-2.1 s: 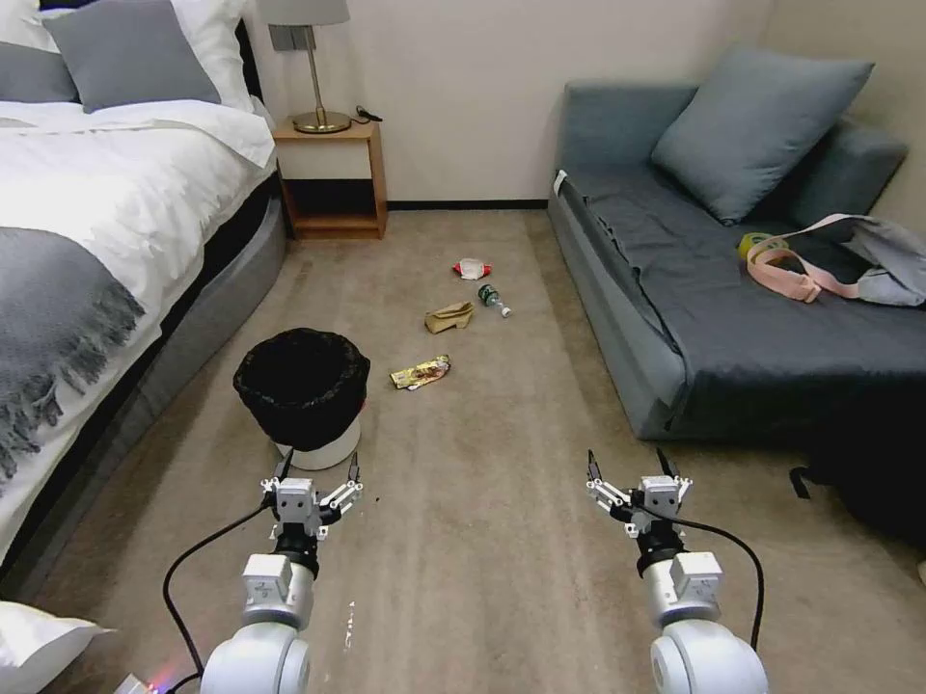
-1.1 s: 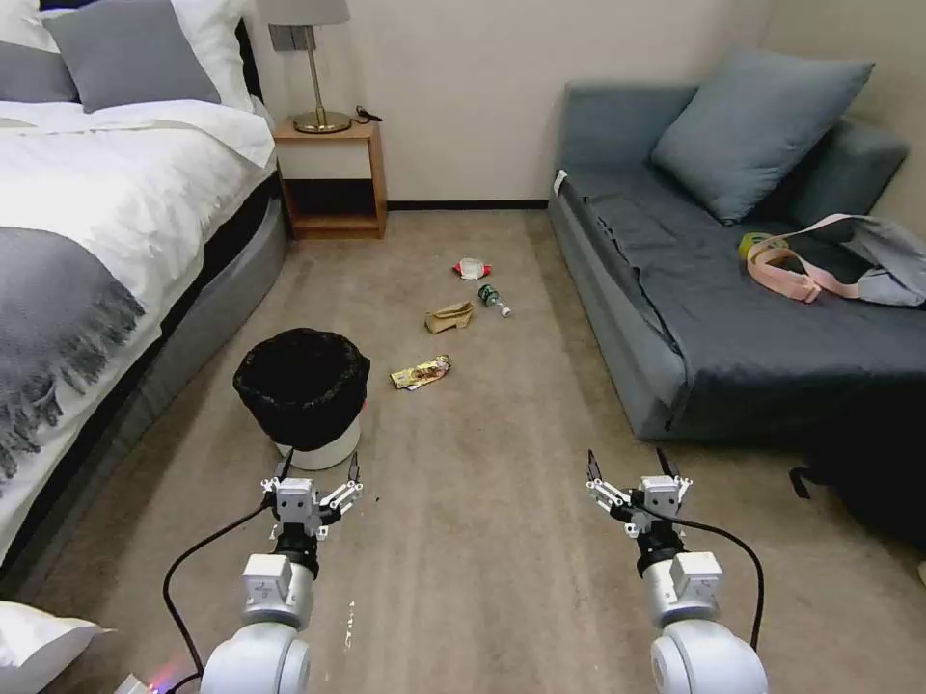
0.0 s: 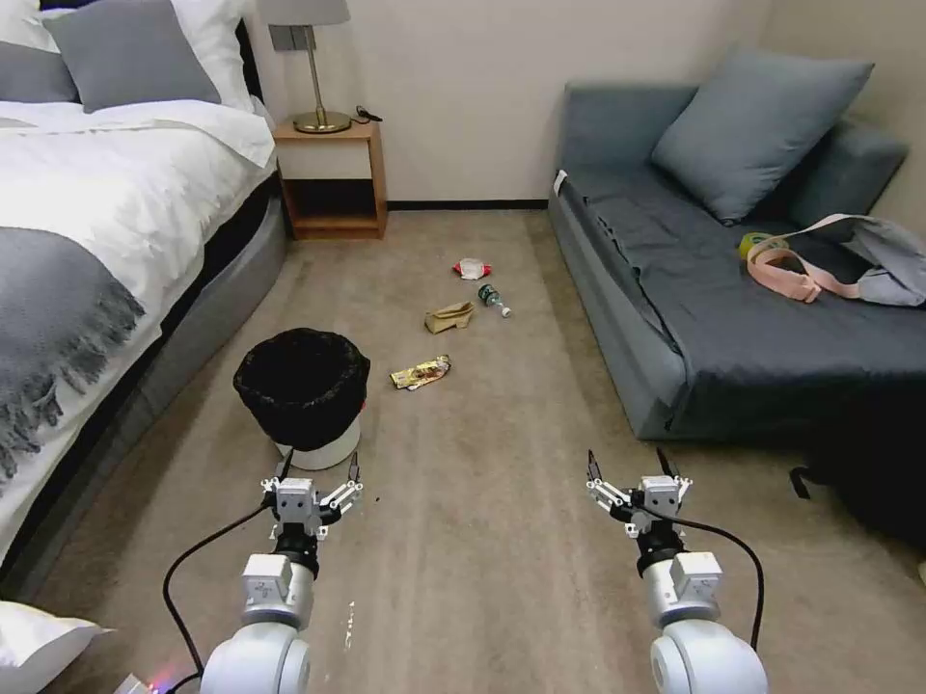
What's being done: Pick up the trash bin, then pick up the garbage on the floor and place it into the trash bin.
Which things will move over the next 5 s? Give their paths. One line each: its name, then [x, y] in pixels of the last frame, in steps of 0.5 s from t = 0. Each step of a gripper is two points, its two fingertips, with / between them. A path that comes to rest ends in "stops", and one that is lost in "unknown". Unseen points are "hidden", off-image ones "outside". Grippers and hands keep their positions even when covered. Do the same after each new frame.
white trash bin with black liner: [304, 396] [304, 396] [304, 396] [304, 396] [304, 396] [304, 396] [304, 396] [304, 396] [281, 405] [258, 414] [244, 418]
robot's left gripper: [291, 458]/[357, 460] [255, 421]/[316, 411] [234, 404]/[296, 391] [205, 388]/[269, 378] [184, 367]/[245, 356] [207, 384]/[259, 371] [225, 392]/[275, 381] [227, 405]/[265, 398] [235, 406]/[245, 404] [212, 401]/[217, 400] [177, 376]/[181, 376]
robot's right gripper: [658, 454]/[592, 456] [651, 446]/[590, 441] [620, 443]/[566, 435] [627, 441]/[572, 436] [624, 445]/[569, 441] [613, 452]/[559, 448] [605, 454]/[552, 450] [587, 449]/[534, 447] [579, 456]/[527, 454] [578, 462]/[527, 459] [572, 465]/[521, 461]

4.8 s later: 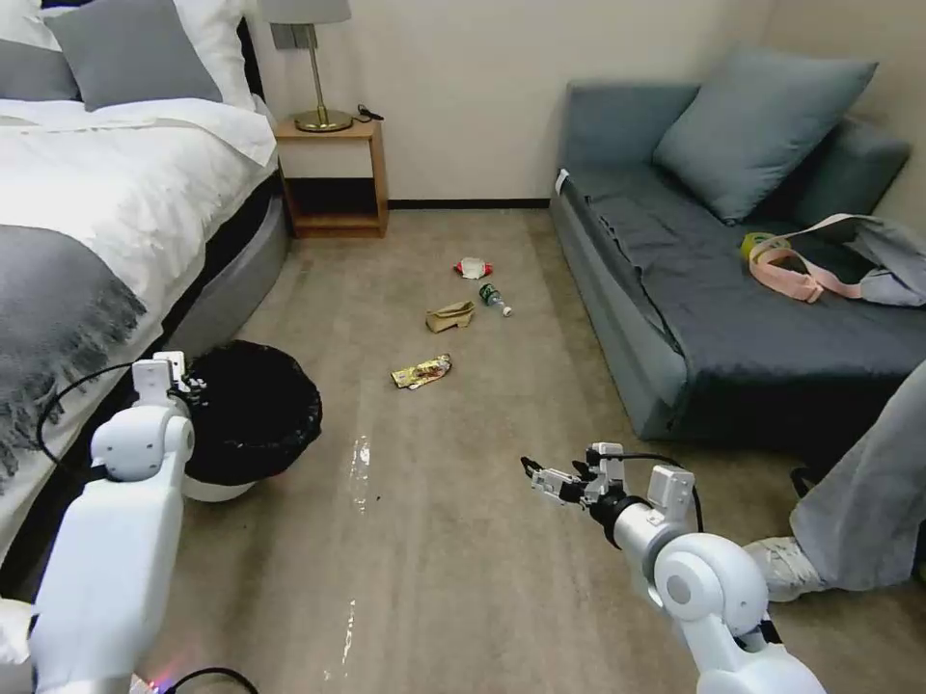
white trash bin with black liner: [245, 419] [243, 415] [242, 411] [250, 413] [249, 413] [252, 413] [252, 413] [250, 413] [252, 412] [258, 412] [264, 413]
yellow foil snack wrapper: [421, 373] [421, 373] [421, 373] [420, 379] [421, 393] [419, 411] [416, 433] [411, 461] [407, 496] [404, 533] [400, 577]
crumpled brown paper bag: [449, 317] [449, 317] [449, 317] [449, 321] [450, 333] [449, 346] [448, 362] [446, 383] [445, 407] [443, 433] [443, 463]
robot's left gripper: [187, 379]/[190, 379] [166, 372]/[170, 372] [171, 370]/[175, 370] [183, 374]/[187, 374] [183, 374]/[186, 374] [185, 375]/[188, 375] [184, 373]/[188, 372] [180, 372]/[184, 372] [183, 373]/[187, 372] [192, 371]/[195, 371] [199, 373]/[202, 373]
robot's right gripper: [576, 466]/[525, 462] [570, 463]/[520, 459] [575, 465]/[525, 459] [577, 470]/[526, 465] [573, 472]/[522, 468] [568, 474]/[517, 470] [566, 478]/[515, 475] [559, 482]/[508, 480] [553, 484]/[502, 483] [533, 496]/[483, 502] [505, 493]/[457, 506]

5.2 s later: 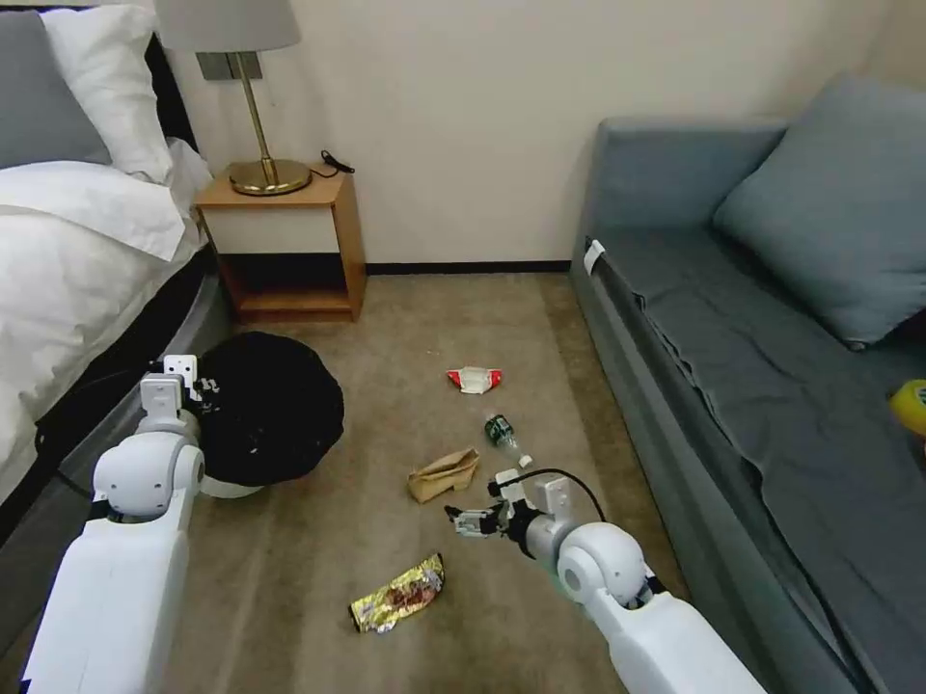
white trash bin with black liner: [266, 413] [266, 411] [269, 414] [274, 415] [281, 416] [282, 418] stops
yellow foil snack wrapper: [398, 596] [395, 609] [395, 609] [396, 608] [396, 607] [404, 598] [411, 589] [409, 529] [405, 457] [401, 385] [344, 368]
robot's left gripper: [199, 374]/[203, 374] [201, 371]/[204, 371] [205, 374]/[208, 374] [216, 376]/[220, 376] [216, 378]/[220, 378] [220, 379]/[223, 379] [219, 382]/[222, 382] [219, 385]/[222, 385] [220, 383]/[223, 383] stops
robot's right gripper: [492, 495]/[445, 512] [450, 524]/[410, 556] [445, 536]/[410, 574] [450, 569]/[416, 611] [459, 571]/[427, 612] [448, 578]/[431, 599] [440, 574]/[440, 574] [440, 545]/[440, 545] [425, 445]/[425, 446] [430, 396]/[430, 396] [381, 338]/[381, 338]

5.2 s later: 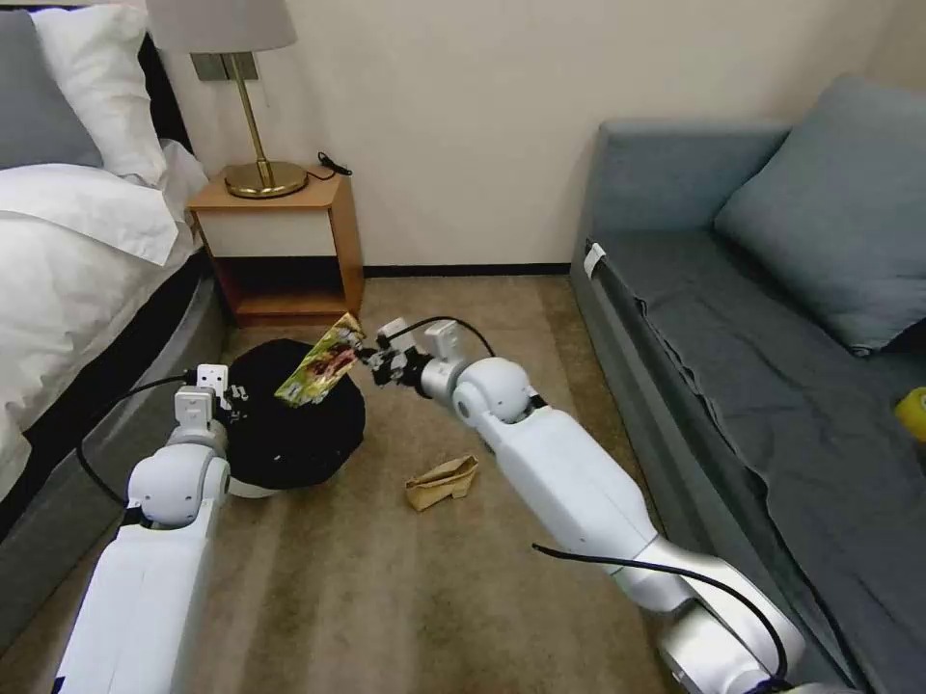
white trash bin with black liner: [291, 416] [295, 414] [279, 412] [270, 410] [263, 408] [257, 408] [251, 409] [239, 408] stops
yellow foil snack wrapper: [321, 361] [313, 418] [292, 429] [284, 428] [281, 425] [276, 425] [271, 424] [262, 422] stops
robot's left gripper: [230, 379]/[233, 379] [235, 376]/[238, 376] [220, 376]/[223, 376] [195, 370]/[199, 369] [198, 371]/[201, 371] [203, 375]/[207, 374] [200, 374]/[204, 374] [173, 371]/[176, 371] [164, 371]/[168, 371] [172, 373]/[175, 373] [165, 370]/[168, 369]
robot's right gripper: [359, 355]/[359, 355] [343, 376]/[334, 382] [372, 371]/[341, 392] [432, 423]/[400, 455] [443, 457]/[416, 493] [439, 478]/[416, 512] [433, 484]/[412, 519] [430, 469]/[404, 506] [436, 484]/[412, 522] [432, 495]/[412, 534] [432, 455]/[404, 488]

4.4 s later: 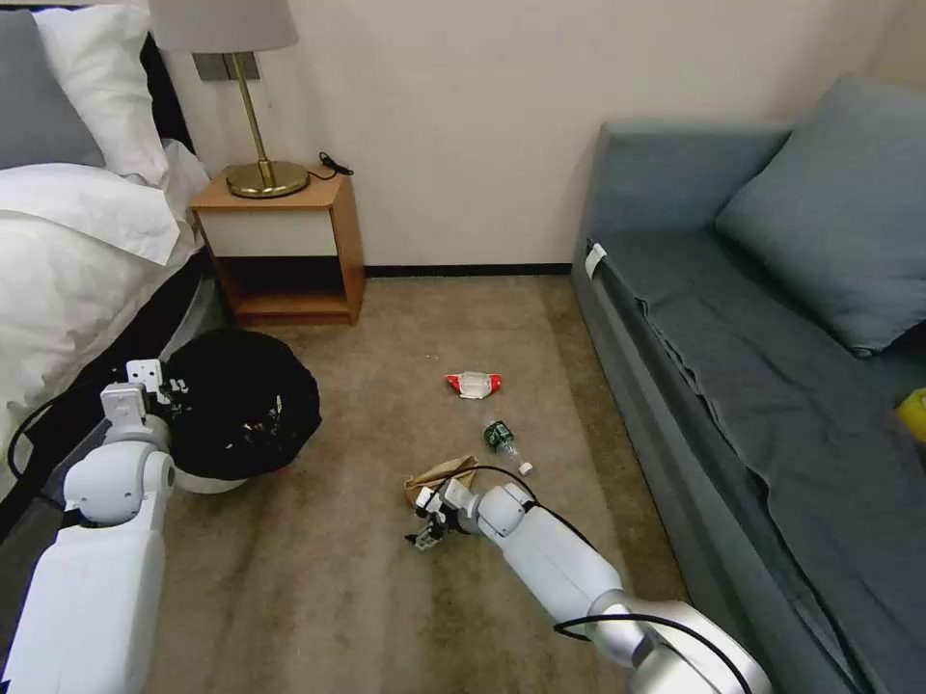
white trash bin with black liner: [237, 409] [236, 405] [234, 401] [245, 403] [250, 405] [252, 405] stops
crumpled brown paper bag: [441, 483] [441, 483] [441, 483] [441, 483] [441, 483] [441, 501] [441, 518] [441, 540] [440, 562] [440, 588] [439, 612]
robot's left gripper: [169, 373]/[173, 373] [167, 370]/[171, 370] [164, 365]/[167, 365] [175, 366]/[179, 366] [184, 366]/[187, 366] [186, 369]/[190, 369] stops
robot's right gripper: [429, 498]/[409, 538] [430, 470]/[406, 505] [477, 396]/[437, 412] [503, 398]/[459, 401] [505, 407]/[462, 410] [504, 408]/[460, 412] [503, 410]/[460, 415] [501, 414]/[458, 420] [496, 418]/[453, 426] [496, 420]/[454, 430] [492, 424]/[450, 435]

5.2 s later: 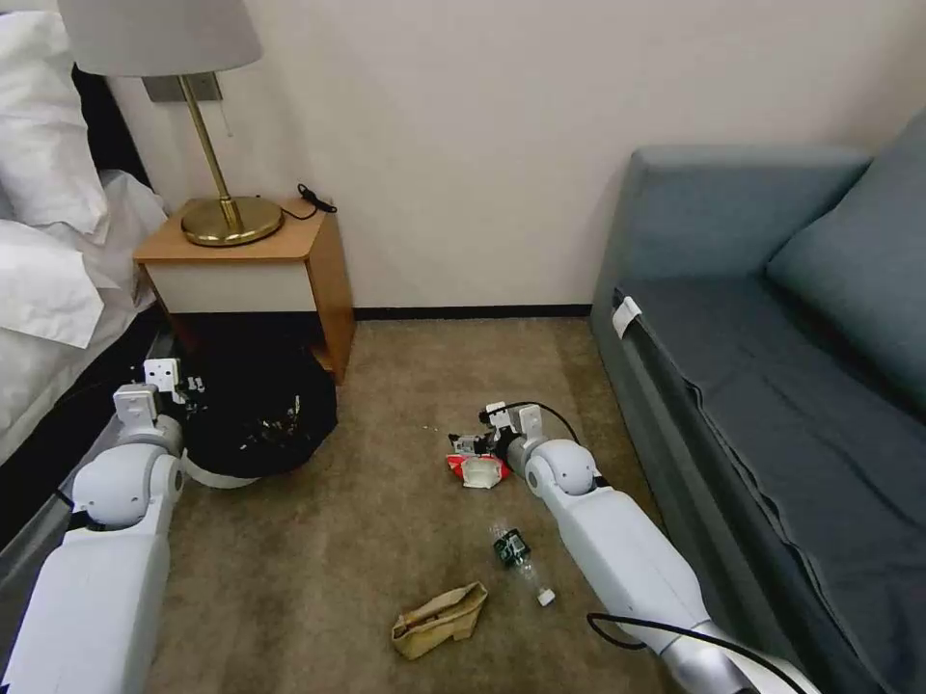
crumpled brown paper bag: [438, 620] [438, 625] [438, 629] [438, 629] [438, 629] [438, 629] [438, 627] [438, 620] [438, 613] [418, 507] [398, 401]
robot's right gripper: [493, 426]/[451, 437] [481, 435]/[442, 456] [479, 485]/[453, 526] [469, 517]/[453, 568] [462, 548]/[449, 604] [452, 567]/[441, 624] [445, 574]/[435, 631] [444, 590]/[438, 626] [441, 603]/[440, 610] [423, 542]/[423, 542] [395, 391]/[395, 391]

